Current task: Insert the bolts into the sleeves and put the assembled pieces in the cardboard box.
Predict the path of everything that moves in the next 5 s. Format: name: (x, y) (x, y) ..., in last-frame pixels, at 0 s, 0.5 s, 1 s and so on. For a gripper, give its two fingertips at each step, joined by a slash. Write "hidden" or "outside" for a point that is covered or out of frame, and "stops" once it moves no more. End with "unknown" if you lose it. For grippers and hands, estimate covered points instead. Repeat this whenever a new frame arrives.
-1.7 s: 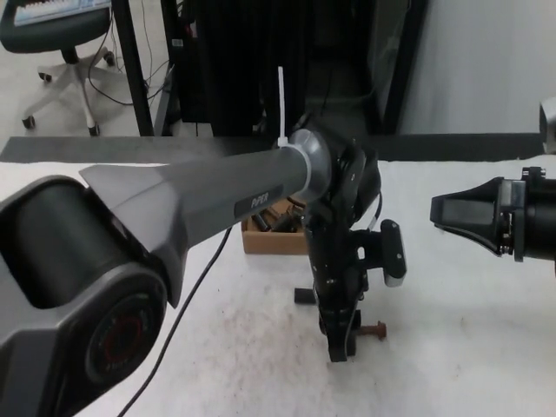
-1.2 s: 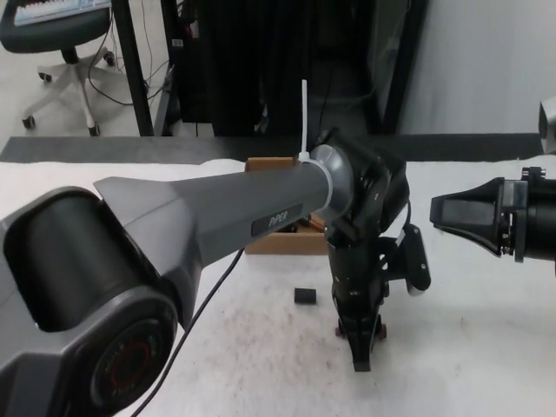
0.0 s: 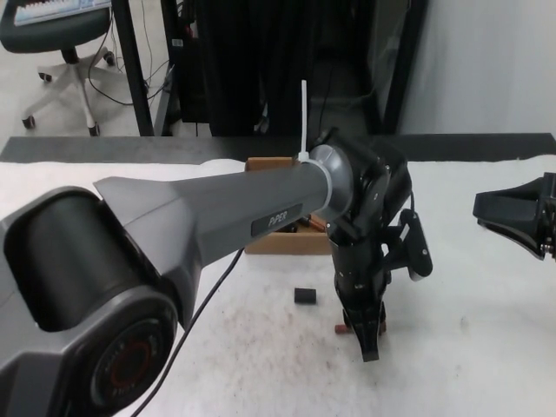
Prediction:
rusty bolt: (361, 328) (361, 328) (361, 328) (361, 328) (361, 328) (361, 328) (355, 295) hidden (170, 230) (138, 269) (128, 292)
left gripper: (367, 335)/(367, 318) (372, 338)/(372, 320) (374, 338)/(374, 321) (370, 335)/(370, 321) (371, 334)/(371, 322) (370, 334)/(370, 323) (353, 269)/(351, 258) (271, 157)/(266, 146) (180, 221)/(172, 211) (152, 258)/(142, 248) (143, 282)/(133, 271)
right gripper: (476, 212)/(476, 202) (476, 212)/(476, 202) (476, 212)/(476, 202) (476, 212)/(476, 202) (476, 212)/(476, 202) (476, 212)/(476, 202) (474, 199)/(474, 189) (448, 151)/(448, 142) (347, 160)/(347, 151) (316, 221)/(317, 210) (311, 253)/(312, 239)

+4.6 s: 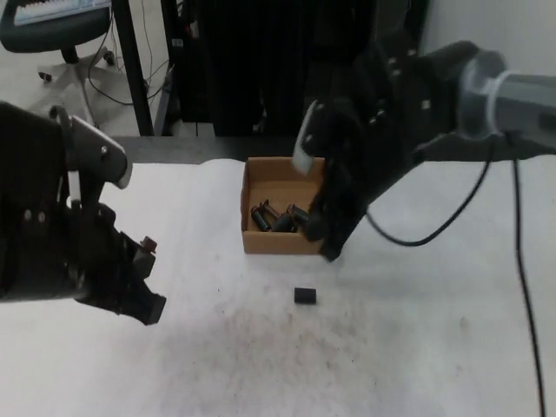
rusty bolt: (132, 276) (127, 296) (122, 315) (118, 330) (118, 330) (118, 330) (118, 330) (118, 330) (129, 313) (144, 97) (189, 97)
black sleeve: (305, 296) (305, 295) (304, 294) (304, 293) (303, 291) (303, 289) (303, 289) (303, 291) (295, 285) (295, 193) (287, 193)
left gripper: (146, 266)/(136, 255) (142, 286)/(132, 275) (138, 306)/(128, 294) (135, 321)/(125, 309) (135, 321)/(125, 309) (135, 321)/(125, 309) (135, 321)/(125, 309) (135, 321)/(125, 309) (143, 301)/(134, 288) (151, 80)/(140, 71) (195, 76)/(182, 70)
right gripper: (310, 234)/(311, 222) (311, 258)/(312, 243) (312, 282)/(313, 264) (312, 301)/(313, 281) (307, 301)/(309, 281) (299, 298)/(301, 278) (302, 302)/(303, 281) (303, 301)/(304, 282) (292, 295)/(295, 277) (295, 202)/(292, 187) (281, 212)/(284, 188)

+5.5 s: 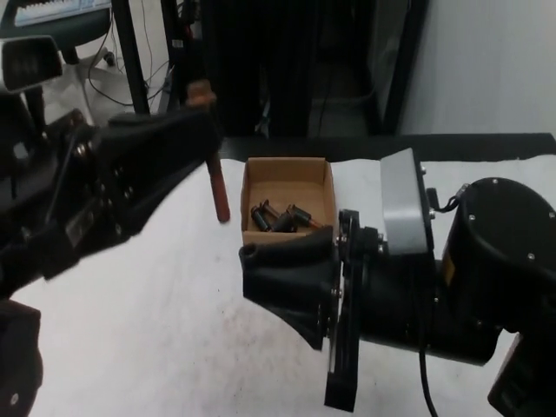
rusty bolt: (211, 151) (222, 173) (223, 164) (242, 173) (258, 178) (259, 175) (255, 174) (250, 173) (245, 171) stops
black sleeve: (251, 263) (252, 243) (250, 240) (248, 239) (248, 252) (250, 248) (253, 250) (257, 255) (261, 260) (259, 258) (255, 254)
left gripper: (215, 127)/(203, 119) (226, 151)/(215, 140) (227, 143)/(216, 134) (246, 153)/(235, 144) (264, 161)/(253, 151) (265, 159)/(255, 148) (261, 158)/(251, 147) (256, 158)/(246, 147) (250, 157)/(242, 147) stops
right gripper: (245, 283)/(251, 257) (244, 263)/(253, 237) (241, 262)/(250, 234) (240, 262)/(248, 234) (240, 273)/(248, 246) (243, 270)/(250, 242) (247, 272)/(254, 244) (251, 276)/(257, 249) (255, 280)/(261, 254) (253, 279)/(259, 252) (249, 276)/(256, 249)

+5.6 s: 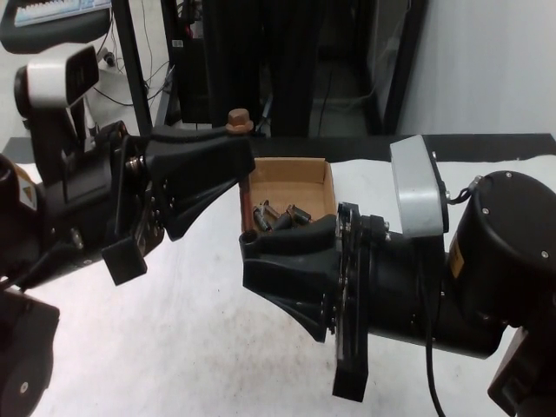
rusty bolt: (244, 171) (245, 171) (245, 173) (246, 176) (256, 174) (257, 171) (260, 189) (263, 219) (263, 241) (278, 204) (294, 167)
black sleeve: (251, 250) (252, 245) (252, 230) (250, 210) (258, 202) (259, 202) (261, 206) (261, 208) (260, 224) (275, 189) (291, 155)
left gripper: (249, 155)/(240, 145) (250, 156)/(240, 146) (250, 159)/(241, 148) (250, 163)/(241, 152) (253, 169)/(243, 149) (252, 169)/(242, 146) (256, 189)/(245, 164) (254, 219)/(249, 192) (218, 145)/(213, 122) (197, 177)/(192, 162) (183, 234)/(178, 224)
right gripper: (245, 273)/(252, 245) (246, 266)/(253, 239) (245, 250)/(252, 224) (243, 228)/(250, 203) (250, 217)/(260, 195) (250, 217)/(260, 195) (252, 222)/(261, 199) (261, 224)/(264, 200) (256, 242)/(261, 219) (270, 202)/(276, 185) (286, 162)/(290, 149)

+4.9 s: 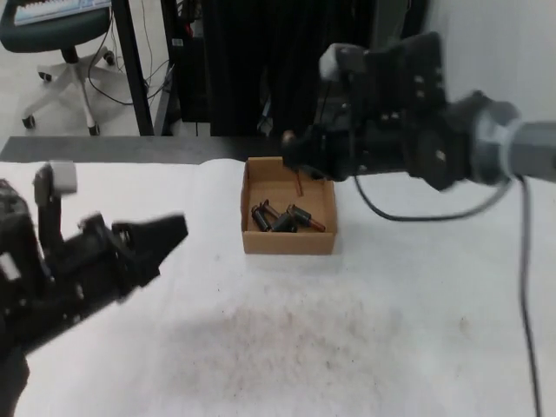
rusty bolt: (294, 163) (295, 180) (297, 196) (303, 207) (317, 210) (322, 211) stops
black sleeve: (291, 151) (293, 170) (295, 189) (302, 200) (315, 202) (321, 202) stops
left gripper: (185, 229)/(181, 221) (174, 254)/(169, 237) (164, 279)/(157, 253) (136, 293)/(118, 257) (84, 292)/(39, 242) (62, 350)/(13, 308) (78, 410)/(37, 394) (91, 415)/(50, 406) outside (109, 415)/(82, 415) (114, 415)/(83, 408)
right gripper: (286, 159)/(291, 147) (288, 173)/(288, 160) (289, 186)/(285, 173) (317, 187)/(315, 173) (383, 169)/(394, 152) (479, 253)/(504, 231) (523, 358)/(544, 331) outside (513, 415)/(531, 415) (513, 415)/(531, 404) (533, 400)/(545, 362)

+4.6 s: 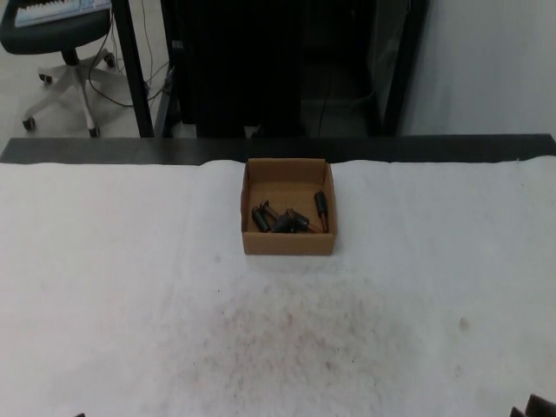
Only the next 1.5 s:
left gripper: (109, 415)/(82, 415) (116, 415)/(84, 405) (117, 415)/(84, 403) (114, 415)/(82, 409)
right gripper: (513, 414)/(531, 401) (539, 396)/(549, 352) (539, 396)/(545, 338) (545, 410)/(549, 374)

